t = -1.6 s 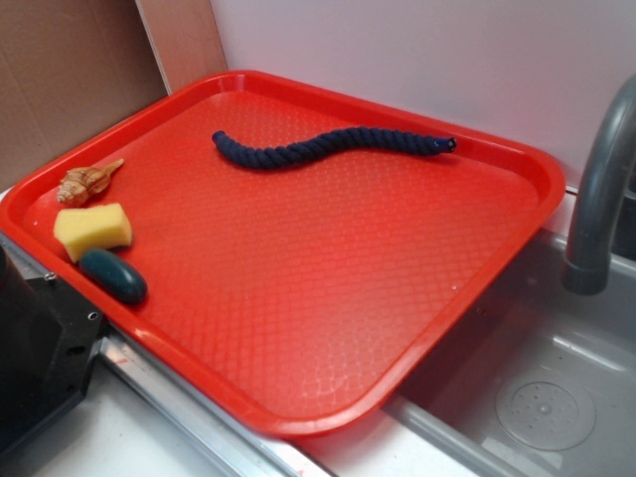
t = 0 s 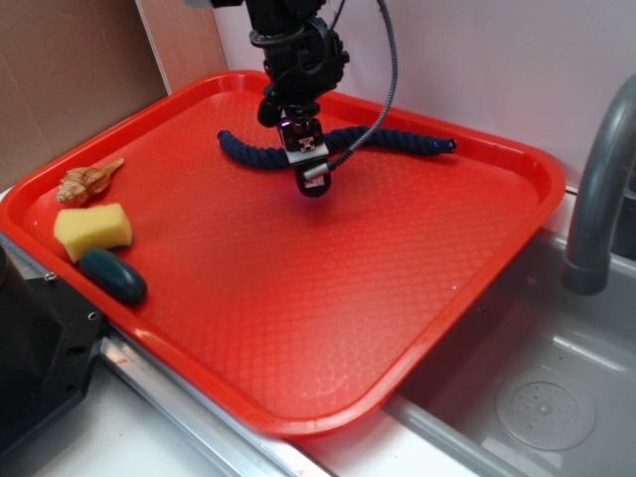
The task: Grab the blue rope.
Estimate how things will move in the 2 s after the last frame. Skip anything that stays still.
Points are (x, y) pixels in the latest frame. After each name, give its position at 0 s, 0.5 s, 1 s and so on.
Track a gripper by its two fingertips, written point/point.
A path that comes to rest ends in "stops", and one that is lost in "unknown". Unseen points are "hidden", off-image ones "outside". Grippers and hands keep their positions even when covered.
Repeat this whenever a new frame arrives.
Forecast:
dark blue rope: (333, 143) (328, 149) (311, 158) (242, 99) (149, 0)
black robot gripper: (315, 193)/(295, 157) (313, 190)/(298, 166) (282, 195)/(268, 175) outside outside

